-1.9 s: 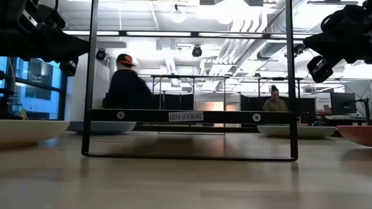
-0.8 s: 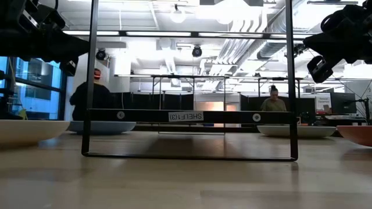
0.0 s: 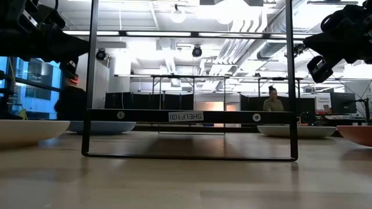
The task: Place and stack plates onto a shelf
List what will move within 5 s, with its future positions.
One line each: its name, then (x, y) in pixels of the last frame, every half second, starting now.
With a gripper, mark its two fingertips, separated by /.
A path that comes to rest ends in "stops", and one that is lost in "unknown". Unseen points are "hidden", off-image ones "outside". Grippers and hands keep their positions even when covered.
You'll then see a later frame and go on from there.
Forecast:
white plate: (296, 131) (296, 131) (296, 131) (296, 131) (296, 131) (294, 131) (284, 116) (261, 76) (221, 80) (197, 95) (190, 103)
robot's right gripper: (304, 44)/(304, 44) (303, 44)/(303, 44) (292, 22)/(292, 22) (286, 63)/(294, 70) (315, 116)/(335, 119) (320, 134)/(335, 138) (315, 117)/(315, 117) (297, 63)/(297, 63) (246, 93)/(246, 93) (227, 112)/(227, 112) (223, 111)/(223, 111)

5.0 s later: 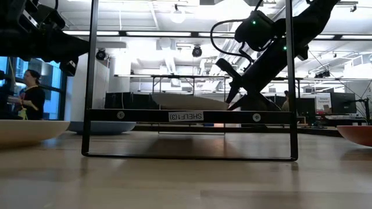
blue plate: (100, 127) (100, 127) (100, 127) (100, 127) (100, 127) (100, 127) (100, 127) (100, 127) (107, 96) (151, 34) (177, 38)
robot's left gripper: (93, 47)/(93, 47) (93, 47)/(93, 47) (93, 47)/(93, 47) (95, 48)/(95, 48) outside (99, 63)/(103, 57) (90, 110)/(93, 110) (87, 126)/(87, 129) (99, 94)/(99, 94) (131, 5)/(131, 5) (141, 17)/(141, 17)
robot's right gripper: (223, 111)/(223, 111) (223, 106)/(230, 112) (285, 99)/(293, 103) (254, 31)/(256, 40) (249, 19)/(250, 27) (249, 21)/(251, 28) (249, 21)/(251, 29) (251, 27)/(253, 34) (251, 27)/(253, 34) (251, 28)/(253, 35) (255, 37)/(258, 43)

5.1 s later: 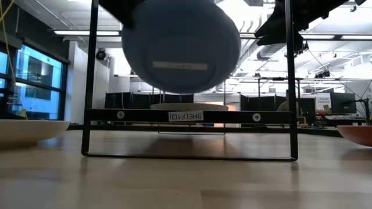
blue plate: (181, 44) (182, 65) (188, 78) (193, 90) (195, 94) stops
red plate: (365, 135) (365, 135) (365, 135) (365, 135) (365, 135) (365, 135) (365, 135) (365, 135) (365, 135) (358, 125) (336, 8)
robot's left gripper: (131, 29)/(131, 29) (121, 60)/(121, 60) (121, 69)/(118, 69) (138, 60)/(126, 60) (138, 32)/(134, 24) (134, 15)/(134, 4) (134, 16)/(133, 6) (134, 16)/(134, 7) (134, 18)/(134, 9) (134, 16)/(134, 7) (133, 14)/(133, 5)
robot's right gripper: (255, 37)/(258, 43) (256, 37)/(258, 44) (256, 38)/(258, 44) (255, 38)/(258, 44) (256, 38)/(258, 44) (258, 35)/(259, 42) (321, 76)/(321, 82) (366, 120)/(360, 123) outside outside (331, 24)/(331, 24)

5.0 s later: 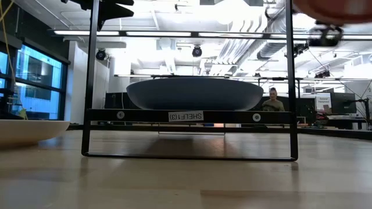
red plate: (340, 6) (287, 33) (233, 61) (191, 83) hidden hidden hidden hidden hidden hidden hidden
robot's left gripper: (133, 14)/(133, 5) (133, 15)/(134, 7) (133, 15)/(134, 7) (133, 15)/(134, 7) (133, 15)/(134, 7) (133, 15)/(134, 7) (133, 13)/(134, 4) (114, 43)/(116, 36) (71, 101)/(67, 98) (69, 120)/(59, 119) (62, 134)/(50, 133)
robot's right gripper: (342, 26)/(342, 26) (246, 60)/(246, 60) (226, 87)/(226, 87) (224, 95)/(224, 96) (220, 87)/(229, 96) (225, 60)/(232, 72) (243, 10)/(245, 23) (246, 8)/(247, 21) (246, 12)/(248, 24) (246, 25)/(249, 37) (246, 25)/(249, 37)

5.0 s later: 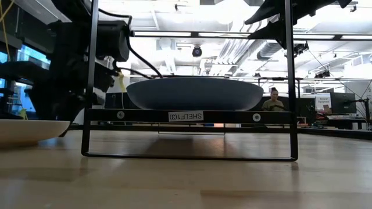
beige plate: (22, 132) (43, 100) (103, 49) (177, 41) (195, 61) (196, 72) (195, 79) stops
robot's left gripper: (62, 134)/(50, 133) (56, 98)/(55, 97) (107, 41)/(107, 41) (147, 54)/(147, 54) (152, 69)/(153, 68) (154, 70)/(158, 67) (154, 3)/outside outside outside outside (111, 31)/(111, 31)
robot's right gripper: (246, 25)/(249, 37) (246, 26)/(249, 38) (246, 27)/(249, 39) (248, 31)/(252, 42) (249, 34)/(253, 45) (250, 35)/(253, 45) (243, 19)/(246, 31) outside/(240, 13) outside/(240, 10) (242, 1)/(241, 14) (242, 1)/(241, 14)

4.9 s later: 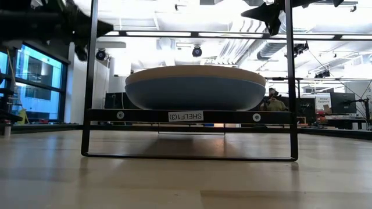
robot's left gripper: (114, 27)/(114, 27) (101, 39)/(101, 39) (95, 50)/(95, 50) stops
robot's right gripper: (242, 1)/(241, 14) outside/(242, 14) (250, 2)/(248, 16) (274, 25)/(274, 25) (283, 45)/(283, 45) (290, 66)/(290, 66) (290, 66)/(290, 66) (294, 44)/(294, 44) (295, 47)/(295, 47) stops

